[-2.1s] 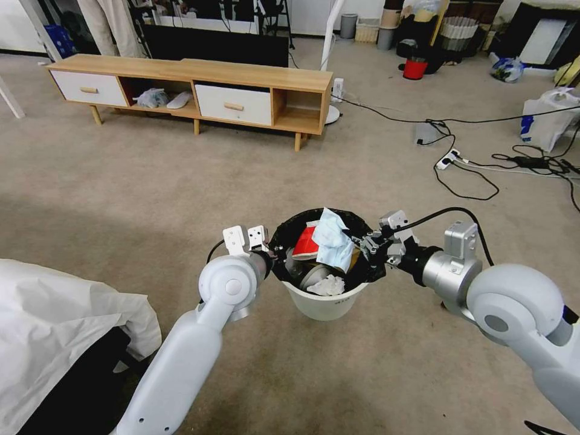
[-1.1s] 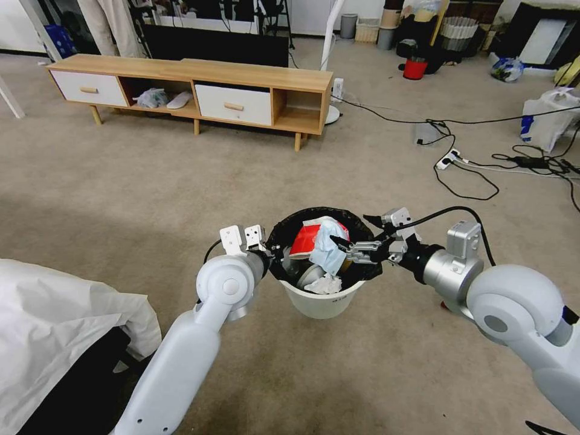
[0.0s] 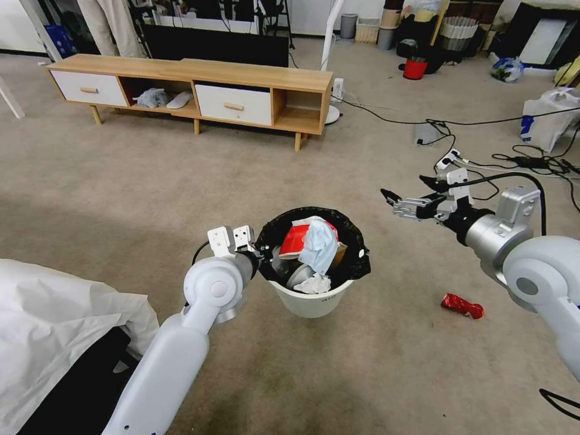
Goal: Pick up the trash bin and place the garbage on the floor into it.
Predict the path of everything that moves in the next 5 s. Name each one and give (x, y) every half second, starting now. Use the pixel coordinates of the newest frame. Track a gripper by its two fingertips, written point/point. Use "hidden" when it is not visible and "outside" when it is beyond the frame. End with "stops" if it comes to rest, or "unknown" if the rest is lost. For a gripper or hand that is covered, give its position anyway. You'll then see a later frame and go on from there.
white trash bin with black liner: (313, 260) (311, 259) (310, 259) (303, 258) stops
light blue face mask: (319, 247) (317, 245) (316, 245) (309, 244) stops
crumpled red wrapper: (462, 305) (462, 305) (462, 305) (462, 305) (462, 305) (464, 309) (466, 313) (467, 315) (472, 328) (471, 328) (467, 325)
robot's left gripper: (268, 249)/(269, 249) (266, 248)/(267, 248) (265, 248)/(265, 248) (258, 248)/(258, 248) stops
robot's right gripper: (422, 177)/(383, 189) (459, 206)/(417, 208) (470, 228)/(428, 225) (465, 239)/(424, 234) (469, 245)/(429, 238) (473, 241)/(432, 235) (469, 240)/(428, 235) (464, 241)/(424, 235) stops

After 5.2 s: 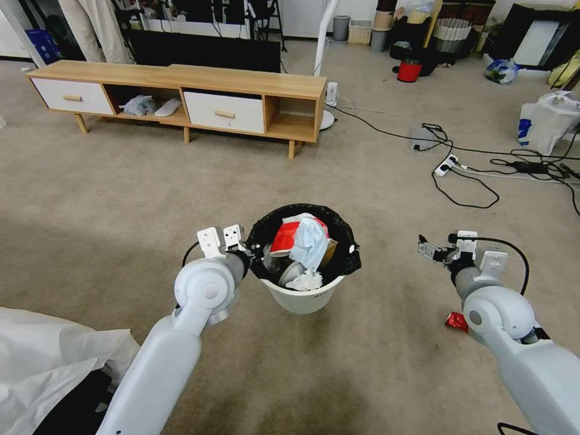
white trash bin with black liner: (304, 256) (304, 256) (304, 256) (303, 257) (303, 258) (303, 258) (303, 256) (301, 260) (299, 263) (297, 266) (295, 268)
light blue face mask: (310, 242) (310, 242) (310, 242) (310, 243) (309, 244) (309, 244) (309, 243) (307, 246) (306, 249) (304, 252) (302, 255)
crumpled red wrapper: (466, 324) (449, 314) (431, 304) (432, 307) (433, 311) (438, 324) (446, 342) stops
robot's left gripper: (258, 247)/(259, 247) (257, 248)/(258, 247) (258, 247)/(259, 247) (259, 246)/(259, 245) (257, 248)/(258, 248) (258, 248)/(259, 248) (258, 247)/(259, 247) (257, 248)/(258, 248) (254, 250)/(255, 250) (253, 256)/(254, 256) (251, 258)/(252, 258)
robot's right gripper: (460, 240)/(421, 236) (459, 240)/(420, 236) (460, 239)/(421, 235) (461, 238)/(422, 233) (461, 243)/(422, 236) (465, 242)/(425, 236) (465, 240)/(426, 234) (456, 273)/(422, 253) (468, 299)/(432, 277) (472, 323)/(437, 297) (474, 327)/(442, 300)

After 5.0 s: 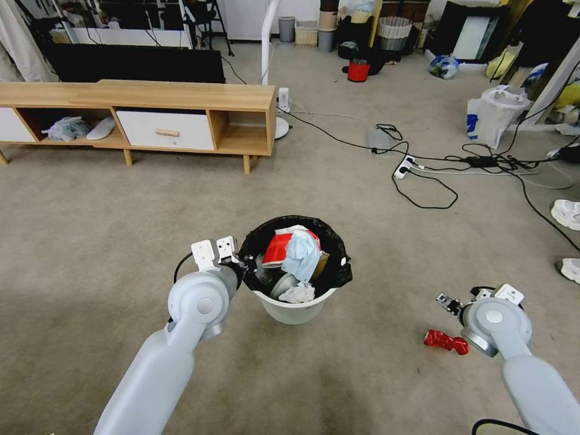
white trash bin with black liner: (295, 268) (292, 270) (290, 272) (287, 273) (286, 273) (285, 274) stops
light blue face mask: (302, 255) (299, 257) (297, 259) (294, 260) (292, 261) (292, 262) stops
crumpled red wrapper: (446, 342) (446, 342) (446, 342) (446, 342) (446, 342) (447, 342) (448, 343) (450, 342) (455, 327) (466, 292) (461, 250)
robot's left gripper: (251, 258)/(252, 258) (248, 261)/(249, 260) (246, 262)/(247, 262) (243, 263)/(243, 263) (242, 263)/(243, 263) (242, 264)/(242, 263) (241, 266)/(242, 265) stops
robot's right gripper: (474, 327)/(442, 300) (473, 338)/(442, 310) (478, 347)/(448, 320) (465, 350)/(437, 323) (458, 351)/(431, 325) (455, 351)/(428, 326) (455, 348)/(436, 331) (455, 344)/(436, 328) (463, 334)/(443, 320) (470, 295)/(447, 284) (475, 257)/(449, 248)

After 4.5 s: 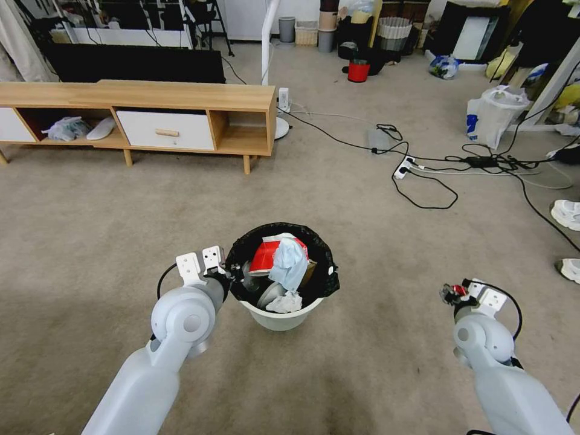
white trash bin with black liner: (282, 275) (283, 277) (285, 279) (295, 277) (305, 275) (308, 272) (312, 271) (322, 273) (330, 275) stops
light blue face mask: (289, 264) (290, 266) (292, 267) (302, 265) (312, 263) (315, 260) (318, 260) (329, 261) (338, 264) (344, 263) (339, 262)
crumpled red wrapper: (466, 292) (461, 250) (457, 208) (426, 202) (396, 196) (364, 208) (344, 228) (336, 239) (337, 237) (324, 255) (312, 264)
robot's left gripper: (237, 266)/(238, 265) (237, 267)/(238, 267) (240, 269)/(241, 269) (245, 269)/(246, 269) (262, 262)/(263, 262) (266, 259)/(266, 259) (270, 259)/(270, 259) (278, 258)/(279, 258) (289, 260)/(290, 260) stops
robot's right gripper: (470, 295)/(447, 284) (475, 257)/(449, 248) (465, 220)/(437, 216) (433, 198)/(406, 202) (404, 199)/(378, 209) (370, 209)/(348, 226) (353, 228)/(336, 250) (346, 239)/(332, 264) (348, 237)/(333, 262) (354, 229)/(334, 258) (361, 224)/(335, 259)

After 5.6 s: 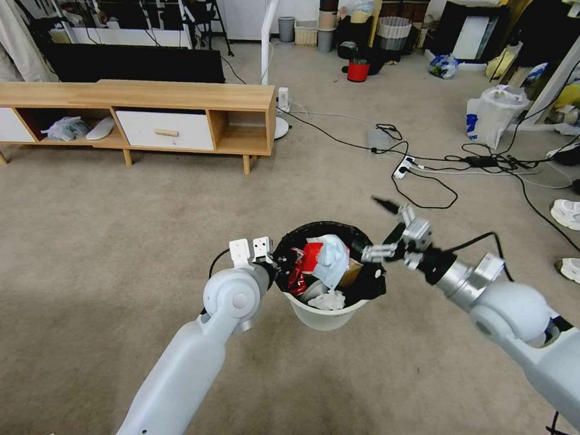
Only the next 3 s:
white trash bin with black liner: (328, 274) (314, 262) (287, 252) (267, 245) (248, 239) stops
light blue face mask: (331, 261) (315, 250) (291, 244) (271, 238) (253, 234) stops
crumpled red wrapper: (298, 271) (282, 262) (257, 256) (236, 251) (217, 247) stops
robot's left gripper: (284, 259)/(285, 259) (268, 250)/(268, 250) (243, 243)/(243, 243) (218, 230)/(219, 230) (202, 232)/(203, 232) stops
robot's right gripper: (375, 200)/(344, 233) (458, 153)/(408, 168) (527, 189)/(470, 188) (555, 216)/(495, 211) (554, 233)/(494, 226) (536, 250)/(480, 242) (537, 252)/(481, 243)

